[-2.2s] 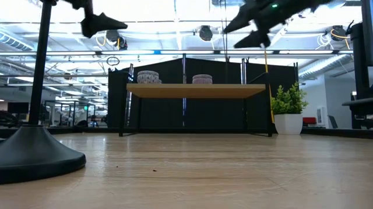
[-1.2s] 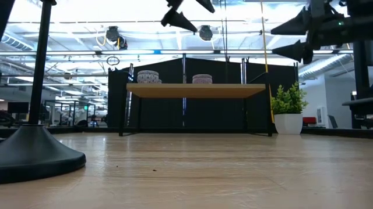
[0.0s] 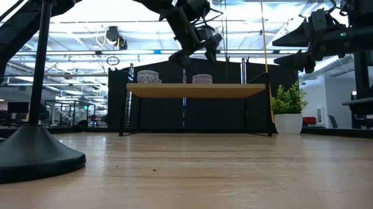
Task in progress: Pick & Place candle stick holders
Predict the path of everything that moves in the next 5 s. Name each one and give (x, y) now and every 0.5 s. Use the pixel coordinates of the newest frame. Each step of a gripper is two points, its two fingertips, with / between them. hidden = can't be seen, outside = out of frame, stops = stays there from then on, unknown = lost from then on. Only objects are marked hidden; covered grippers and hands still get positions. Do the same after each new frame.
pink patterned round tin: (202, 80) (202, 80) (202, 80) (200, 80) (200, 80) (200, 80) (199, 80) (195, 80) (194, 80) (189, 80) (187, 80)
robot's left gripper: (197, 74)/(216, 68) (196, 78)/(215, 74) (197, 85)/(215, 81) (191, 88)/(210, 86) (191, 88)/(210, 86) (193, 87)/(212, 85) (195, 87)/(210, 85) (188, 89)/(204, 88) (183, 91)/(200, 90) (179, 87)/(197, 86) (176, 82)/(191, 82)

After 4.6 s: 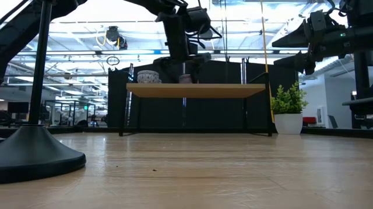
robot's left gripper: (178, 85)/(195, 86) (176, 80)/(191, 80) (194, 52)/(208, 46) (208, 61)/(221, 55) (209, 73)/(221, 69) (209, 77)/(221, 74) (203, 82)/(215, 81) (207, 78)/(219, 75) (207, 71)/(219, 69) (198, 79)/(209, 79) (188, 85)/(199, 87)

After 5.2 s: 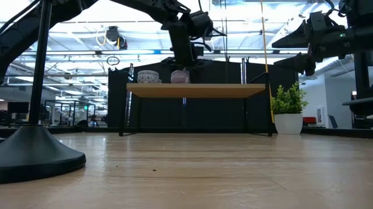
pink patterned round tin: (181, 77) (180, 78) (180, 78) (180, 78) (178, 79) (171, 80) stops
robot's left gripper: (186, 85)/(197, 87) (187, 74)/(197, 75) (209, 58)/(220, 53) (198, 65)/(209, 62) (191, 75)/(201, 75) (180, 78)/(190, 79) (183, 60)/(194, 59) (157, 9)/outside outside (87, 6)/outside (34, 36)/(38, 29)

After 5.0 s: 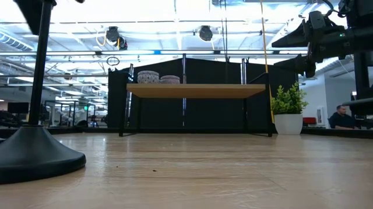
robot's left gripper: (34, 36)/(38, 29) outside outside outside outside outside outside outside outside outside outside

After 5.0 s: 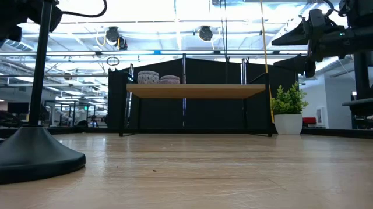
black candlestick holder: hidden (93, 62) (164, 37) (221, 28) (228, 30) (235, 32) (240, 34) (243, 34) (248, 45) stops
robot's left gripper: outside (75, 25)/(75, 25) (144, 5)/(145, 5) outside (204, 4)/(204, 4) (209, 13)/(209, 13) (207, 10)/(207, 10) (211, 4)/(211, 4) (216, 16)/(216, 16) stops
robot's right gripper: (271, 53)/(274, 72) (280, 5)/(270, 33) outside/(258, 16) outside/(232, 23) (231, 7)/(218, 33) (223, 16)/(212, 41) (222, 13)/(212, 40) (219, 18)/(213, 44) (221, 32)/(217, 51) (224, 42)/(220, 57) (222, 39)/(219, 54)

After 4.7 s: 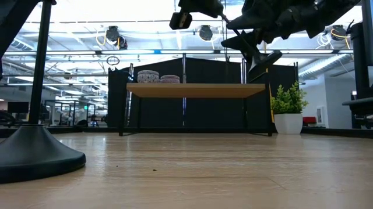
black candlestick holder: (248, 45) (248, 49) (248, 51) (248, 51) (246, 50) (238, 44) (235, 38) (233, 55) (232, 63) (231, 68) (231, 71)
robot's left gripper: (215, 15)/(216, 15) (216, 16)/(216, 16) (219, 23)/(219, 23) (219, 23)/(220, 22) (213, 27)/(220, 13) (195, 6)/outside (174, 4)/outside (177, 8)/outside stops
robot's right gripper: (223, 40)/(219, 55) (222, 40)/(219, 53) (223, 45)/(221, 51) (222, 46)/(222, 46) (222, 42)/(222, 43) (220, 41)/(220, 42) (232, 29)/(232, 29) (232, 52)/(232, 52) (229, 65)/(229, 65) (229, 67)/(230, 67) (228, 68)/(232, 68)

